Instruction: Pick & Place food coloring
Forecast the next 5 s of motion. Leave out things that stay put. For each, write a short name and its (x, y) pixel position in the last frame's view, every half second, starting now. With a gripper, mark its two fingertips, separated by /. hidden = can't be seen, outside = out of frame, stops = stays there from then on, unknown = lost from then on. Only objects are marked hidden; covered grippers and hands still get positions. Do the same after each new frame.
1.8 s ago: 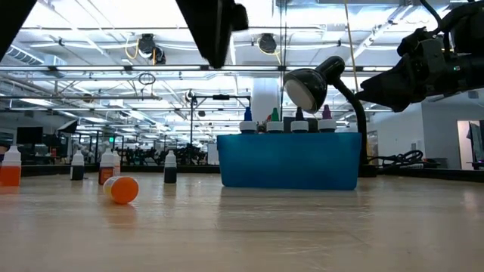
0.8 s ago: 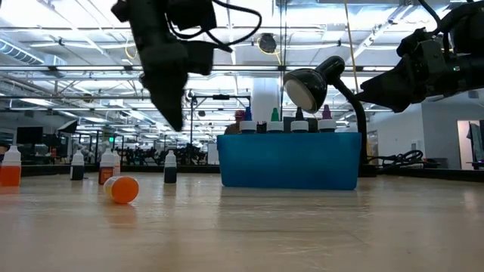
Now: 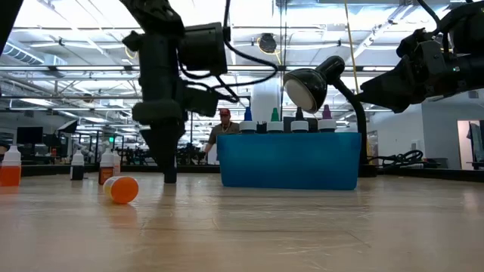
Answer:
dark dropper bottle with white cap: (170, 168) (170, 168) (170, 168) (194, 108) hidden hidden hidden hidden hidden hidden hidden
bottle with blue cap: (248, 131) (248, 131) (248, 131) (248, 131) (248, 131) (248, 131) hidden hidden hidden hidden (258, 123)
robot's left gripper: (174, 174)/(173, 176) (173, 184)/(171, 186) (169, 185)/(168, 186) (200, 127)/(199, 127) (258, 93)/(258, 93) (264, 138)/(264, 138) (260, 153)/(259, 154) (251, 168)/(250, 169) (253, 169)/(250, 170) (259, 160)/(257, 160) (257, 107)/(256, 103)

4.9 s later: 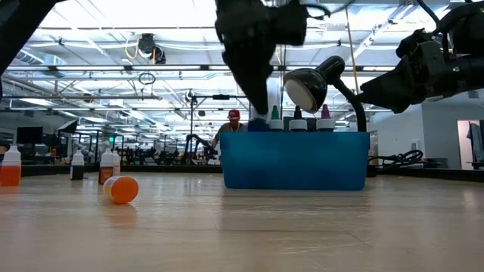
red dropper bottle with white cap: (107, 167) (107, 167) (105, 167) (100, 167) (101, 167) (101, 167) (118, 149) (193, 83) (228, 103) hidden hidden
robot's left gripper: (266, 115)/(265, 112) (225, 82)/(223, 77) (151, 114)/(148, 113) (108, 162)/(110, 162) (109, 166)/(111, 165) (104, 180)/(107, 180) (113, 179)/(114, 178) (214, 72)/(214, 68) (235, 133)/(235, 133) (240, 161)/(240, 162) (246, 178)/(247, 178)

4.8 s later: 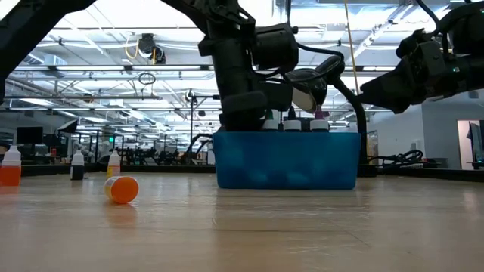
yellow dropper bottle with white cap: (114, 165) (114, 165) (114, 165) (114, 165) (114, 165) (113, 165) hidden hidden (192, 86) hidden hidden
robot's left gripper: (246, 177)/(247, 177) (245, 170)/(248, 169) (227, 119)/(231, 114) (151, 121)/(152, 120) (111, 159)/(117, 165) (109, 176)/(117, 181) (112, 179)/(119, 183) (120, 179)/(122, 179) (221, 76)/(223, 73) (234, 120)/(235, 119) (240, 162)/(242, 162)

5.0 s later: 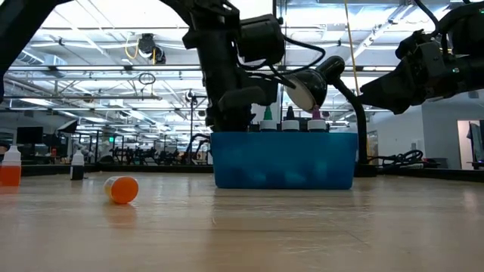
dark dropper bottle with white cap: (77, 166) (77, 166) (77, 166) (77, 166) (77, 166) (77, 166) (77, 166) (77, 166) (98, 157) hidden hidden
blue plastic bin: (284, 160) (279, 160) (271, 160) stops
robot's left gripper: (240, 162)/(242, 162) (240, 169)/(242, 169) (242, 154)/(252, 153) (208, 112)/(211, 109) (108, 119)/(118, 120) (80, 151)/(94, 156) (67, 173)/(82, 177) (70, 177)/(84, 181) (76, 179)/(80, 179) (192, 84)/(194, 80) (224, 112)/(226, 110)

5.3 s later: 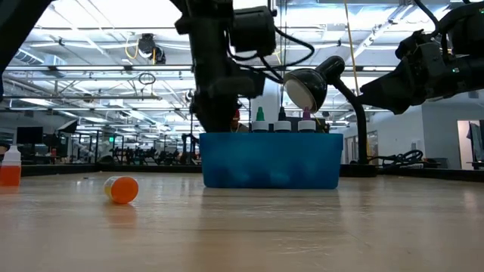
orange dropper bottle: (119, 189) (119, 189) (119, 189) (119, 189) (119, 189) (119, 189) (119, 189) (142, 174) (178, 150) (215, 126) (259, 76)
robot's left gripper: (221, 151)/(224, 151) (223, 166)/(226, 167) (225, 172)/(228, 173) (219, 159)/(228, 160) (199, 125)/(199, 122) (166, 108)/(133, 110) (112, 185)/(73, 197) (138, 198)/(108, 209) (134, 204)/(120, 208) (213, 141)/(209, 145) (268, 71)/(267, 72)
robot's right gripper: (362, 93)/(359, 102) (362, 93)/(359, 102) (362, 94)/(359, 102) (363, 94)/(359, 102) (362, 94)/(359, 102) (362, 93)/(359, 102) (362, 93)/(359, 102) (362, 93)/(359, 102) (362, 93)/(359, 102) (363, 94)/(359, 102) (360, 79)/(356, 91)

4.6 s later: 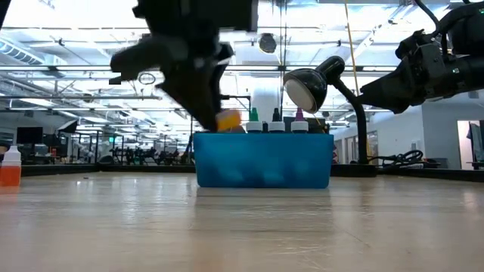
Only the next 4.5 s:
orange dropper bottle: (222, 122) (268, 65) (267, 82) (265, 93) (263, 96) (262, 97) hidden hidden hidden hidden
robot's left gripper: (223, 128)/(219, 131) (269, 73)/(269, 74) (268, 94)/(270, 95) (264, 99)/(265, 100) (259, 103)/(259, 103) (259, 103)/(260, 103) (266, 83)/(269, 83) (277, 23)/(281, 17) outside outside
robot's right gripper: (363, 94)/(359, 102) (358, 68)/(355, 83) (350, 61)/(344, 78) (293, 74)/(289, 82) (269, 81)/(265, 88) (268, 85)/(266, 89) (271, 91)/(270, 91) (314, 34)/(314, 36) outside outside

